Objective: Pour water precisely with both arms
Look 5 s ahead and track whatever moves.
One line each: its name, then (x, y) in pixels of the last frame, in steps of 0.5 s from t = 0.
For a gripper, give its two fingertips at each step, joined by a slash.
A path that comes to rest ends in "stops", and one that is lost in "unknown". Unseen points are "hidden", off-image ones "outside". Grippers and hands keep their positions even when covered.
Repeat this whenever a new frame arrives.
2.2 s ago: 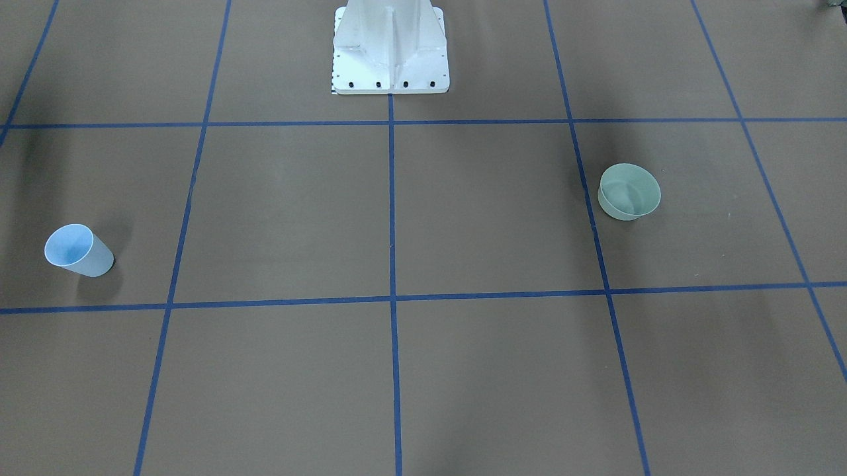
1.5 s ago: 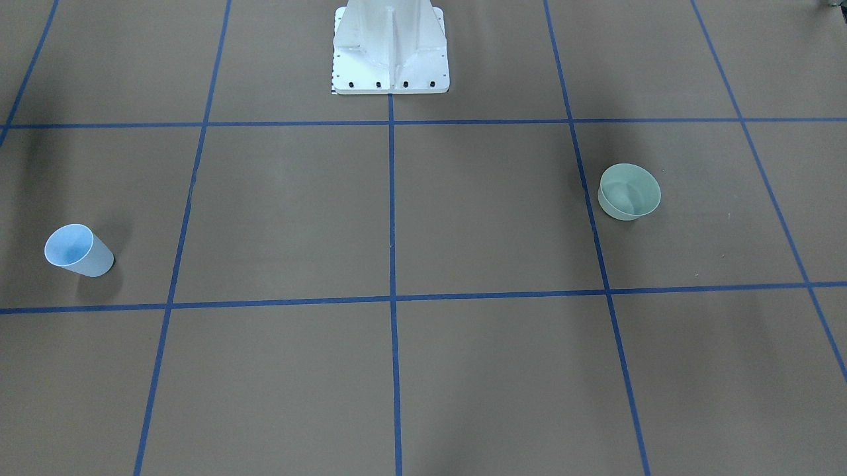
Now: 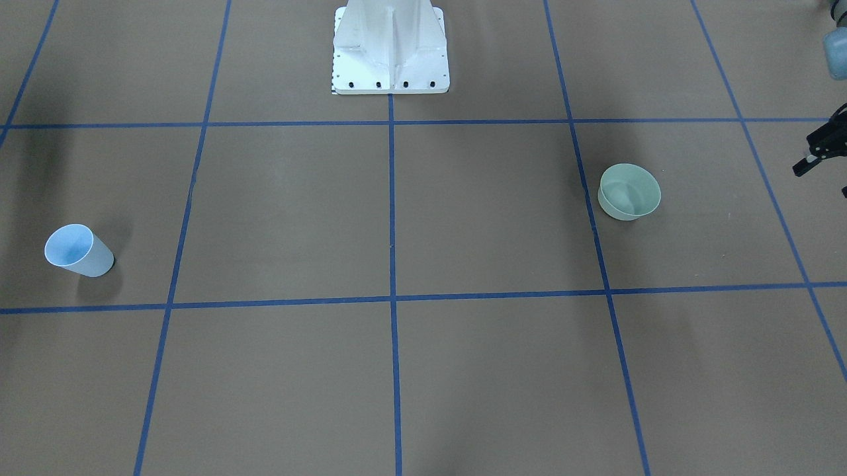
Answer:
pale green bowl: (629, 192) (629, 192) (629, 192) (627, 193) (624, 194) (581, 200) (530, 208) (479, 217) (430, 232) (384, 245) (385, 244)
robot's left gripper: (844, 197)/(798, 175) (762, 208)/(719, 197) (708, 210)/(667, 202) (683, 209)/(645, 202) (653, 205)/(641, 203) (625, 193)/(624, 193) (565, 213)/(564, 213) (470, 233)/(469, 232) (414, 244)/(412, 244) (419, 245)/(407, 243) (470, 235)/(420, 226)

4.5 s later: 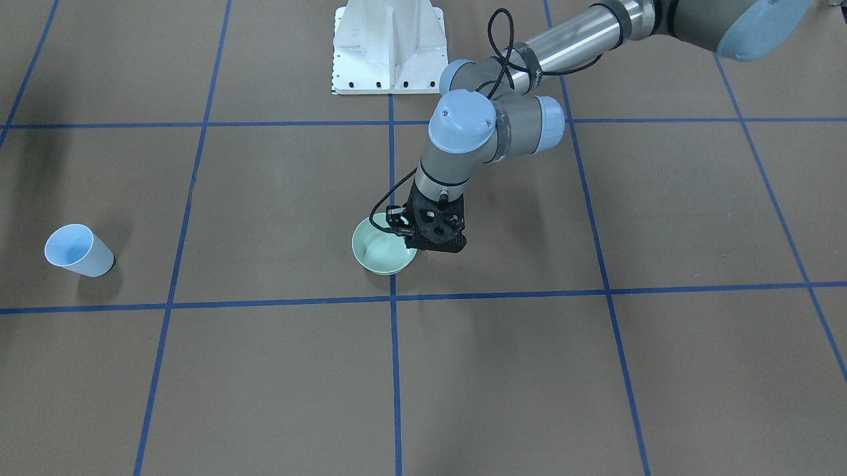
light blue cup: (79, 250) (79, 250) (79, 250) (79, 250) (79, 250) (79, 250) (79, 250) (77, 250) (74, 251) (67, 256) (58, 265)
robot's left gripper: (418, 245)/(408, 243) (460, 238)/(414, 230) (639, 212)/(583, 197) (826, 207)/(763, 187) outside stops
robot's right gripper: outside outside outside (52, 191)/outside (127, 193)/(78, 184) (108, 199)/(65, 182) (107, 218)/(66, 201) (119, 237)/(77, 219) (108, 251)/(66, 231) (86, 269)/(46, 248) (75, 285)/(40, 264)

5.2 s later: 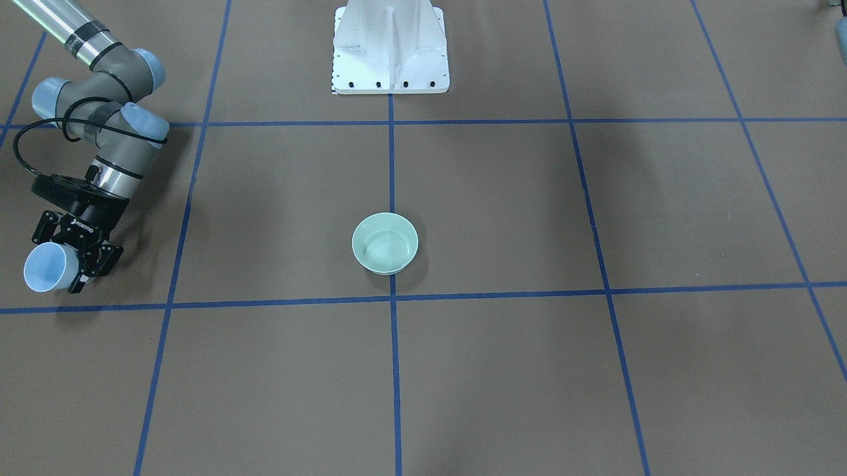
light blue cup: (56, 267) (73, 268) (107, 261) (175, 239) (244, 217) (299, 209) (338, 212) (345, 207) (351, 202) (351, 198) (353, 204)
robot's right gripper: (70, 286)/(40, 267) (83, 289)/(47, 274) (131, 275)/(91, 270) (199, 248)/(156, 253) (284, 213)/(247, 231) (331, 210)/(301, 232) (355, 212)/(329, 234) (362, 204)/(335, 225) (363, 192)/(334, 212) (363, 186)/(332, 205) (366, 183)/(334, 201)

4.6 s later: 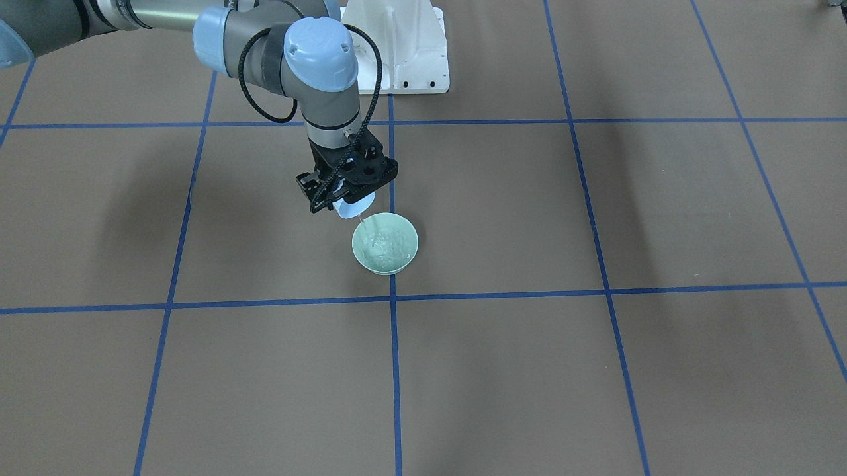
light blue cup: (351, 197) (354, 206) (357, 215) (313, 228) (220, 246) (127, 264) (85, 257) (88, 253) (97, 249) (108, 250) (117, 251)
robot's right gripper: (363, 185)/(331, 204) (368, 184)/(336, 201) (376, 193)/(343, 210) (355, 230)/(320, 249) (292, 252)/(255, 268) (169, 274)/(127, 279) (106, 275)/(64, 269) (106, 274)/(65, 265) (116, 269)/(76, 261) (122, 264)/(70, 253) (127, 256)/(74, 246)

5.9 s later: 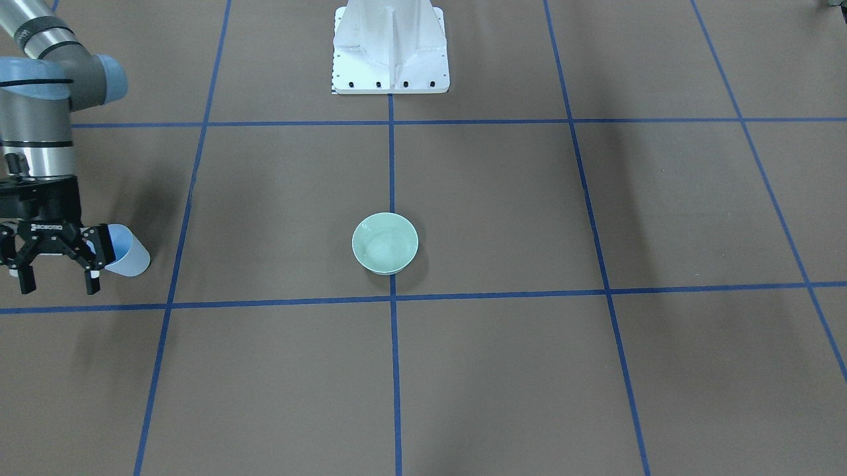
robot's left gripper: outside outside outside outside outside/(819, 224) (793, 262)/(741, 243) (619, 263)/(573, 253) (491, 247)/(446, 249) (439, 247)/(395, 252) (419, 243)/(394, 245) (404, 242)/(403, 242)
robot's right gripper: (93, 287)/(33, 285) outside outside outside outside outside outside stops

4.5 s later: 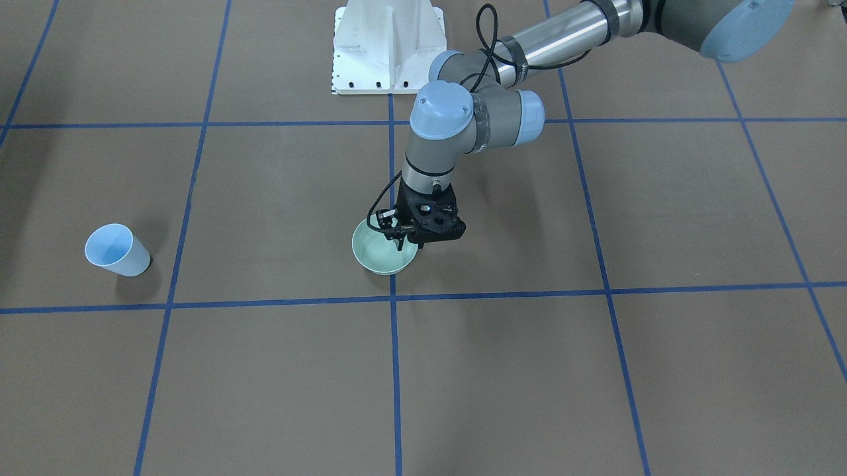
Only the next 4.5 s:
pale green bowl: (385, 243) (395, 241) (410, 238) (532, 231) (590, 228) (643, 225) (696, 222) (703, 222) stops
robot's left gripper: (421, 243)/(393, 246) (404, 242)/(403, 242) (433, 238)/(432, 238) (567, 237)/(566, 237) (674, 231)/(673, 231) (725, 235)/(724, 234) (734, 237)/(723, 232) (798, 246)/(756, 229) outside/(825, 230) outside

